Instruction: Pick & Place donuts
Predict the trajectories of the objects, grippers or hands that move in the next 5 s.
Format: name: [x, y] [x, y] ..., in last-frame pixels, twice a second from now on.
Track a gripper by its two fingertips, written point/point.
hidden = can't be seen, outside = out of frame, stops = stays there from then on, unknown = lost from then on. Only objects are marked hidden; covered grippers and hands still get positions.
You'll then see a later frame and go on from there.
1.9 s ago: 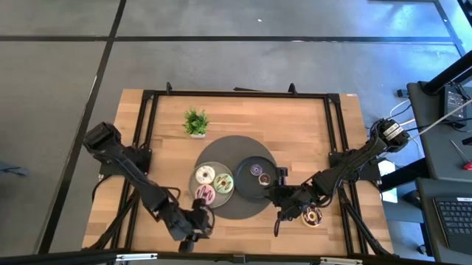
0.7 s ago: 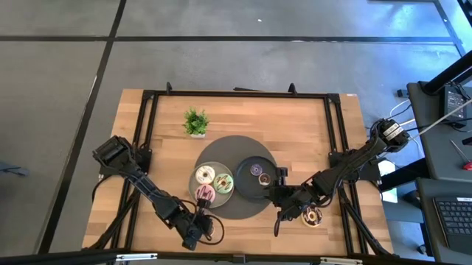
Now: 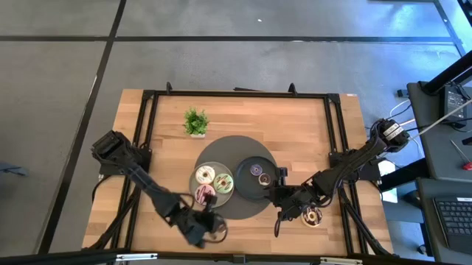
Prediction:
small brown donut: [216, 233] [247, 193] [254, 181] [254, 180] [253, 179] stops
robot's left gripper: [222, 223]/[222, 223] [250, 184]/[250, 184] [256, 178]/[256, 178] [254, 176]/[254, 176] [254, 177]/[254, 177] [253, 174]/[253, 175] [251, 172]/[251, 173] [251, 172]/[251, 174] [249, 179]/[250, 181] [244, 198]/[244, 200] [243, 200]/[243, 203]
robot's right gripper: [265, 196]/[265, 190] [277, 191]/[278, 184] [279, 189]/[280, 183] [279, 190]/[280, 183] [279, 190]/[279, 183] [279, 190]/[279, 184] [279, 190]/[279, 184] [279, 190]/[279, 184] [293, 205]/[293, 199] [311, 214]/[313, 208] [311, 214]/[314, 209]

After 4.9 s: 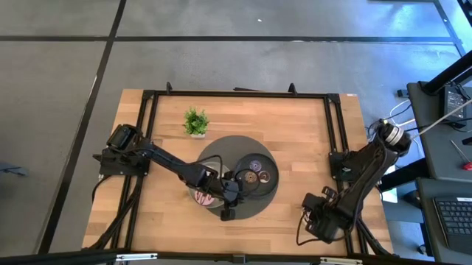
large chocolate striped donut: [312, 216] [312, 216] [312, 216] [299, 212] [247, 193] [223, 186] [212, 183] stops
robot's left gripper: [243, 200]/[243, 203] [243, 201]/[243, 204] [239, 210]/[239, 213] [224, 207]/[223, 211] [190, 212]/[188, 215] [185, 210]/[183, 213] [185, 210]/[183, 213] [185, 210]/[183, 213] [190, 202]/[188, 205] [197, 200]/[194, 203] [200, 183]/[198, 186]
robot's right gripper: [311, 214]/[314, 209] [312, 214]/[317, 205] [314, 212]/[317, 207] [308, 205]/[308, 204] [247, 184]/[247, 184] [216, 181]/[216, 180] [214, 178]/[214, 177] [212, 181]/[212, 176] [223, 186]/[222, 177] [260, 203]/[258, 192] [283, 192]/[280, 183]

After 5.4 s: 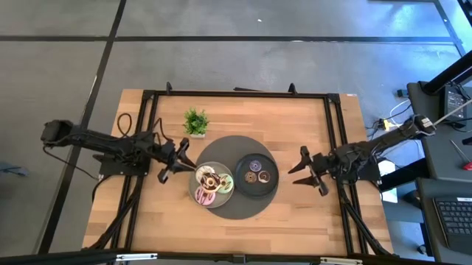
robot's left gripper: [197, 168]/[195, 170] [190, 161]/[189, 163] [187, 146]/[186, 149] [186, 139]/[185, 141] [189, 150]/[188, 153] [187, 151]/[187, 153] [186, 154]/[186, 156] [187, 148]/[187, 150] stops
robot's right gripper: [292, 183]/[288, 174] [298, 175]/[294, 166] [302, 173]/[298, 164] [302, 173]/[298, 164] [302, 173]/[298, 164] [303, 174]/[298, 165] [302, 174]/[298, 165] [299, 167]/[297, 158] [298, 163]/[297, 153] stops

